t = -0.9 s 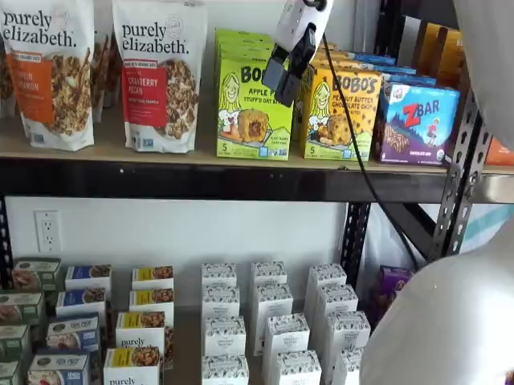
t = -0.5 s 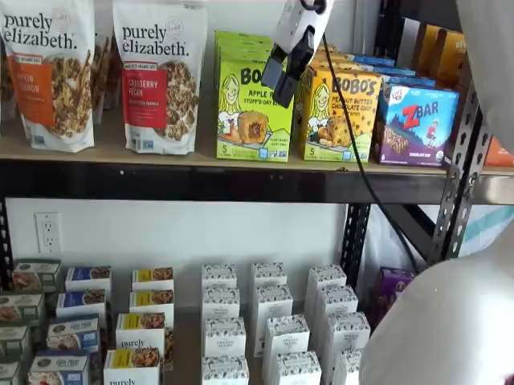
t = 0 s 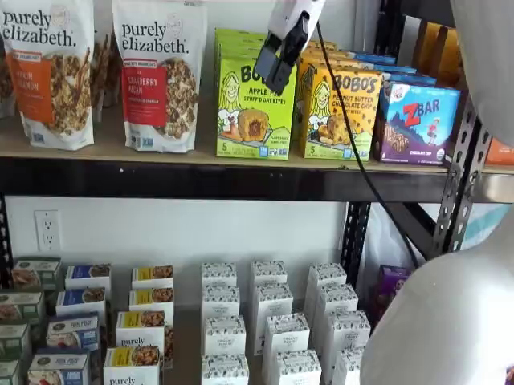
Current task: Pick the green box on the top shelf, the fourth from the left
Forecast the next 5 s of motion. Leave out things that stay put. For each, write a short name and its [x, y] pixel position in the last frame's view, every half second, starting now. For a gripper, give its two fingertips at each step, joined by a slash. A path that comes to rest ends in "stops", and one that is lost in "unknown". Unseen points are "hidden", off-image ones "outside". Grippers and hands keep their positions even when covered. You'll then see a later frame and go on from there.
robot gripper: [274, 90]/[261, 74] [267, 70]/[254, 55] [269, 54]/[258, 37] [273, 59]/[263, 41] [277, 69]/[267, 50] [277, 83]/[268, 57] [274, 93]/[269, 59] [271, 97]/[268, 62] [269, 99]/[267, 65] [268, 98]/[267, 68] [267, 98]/[266, 72]

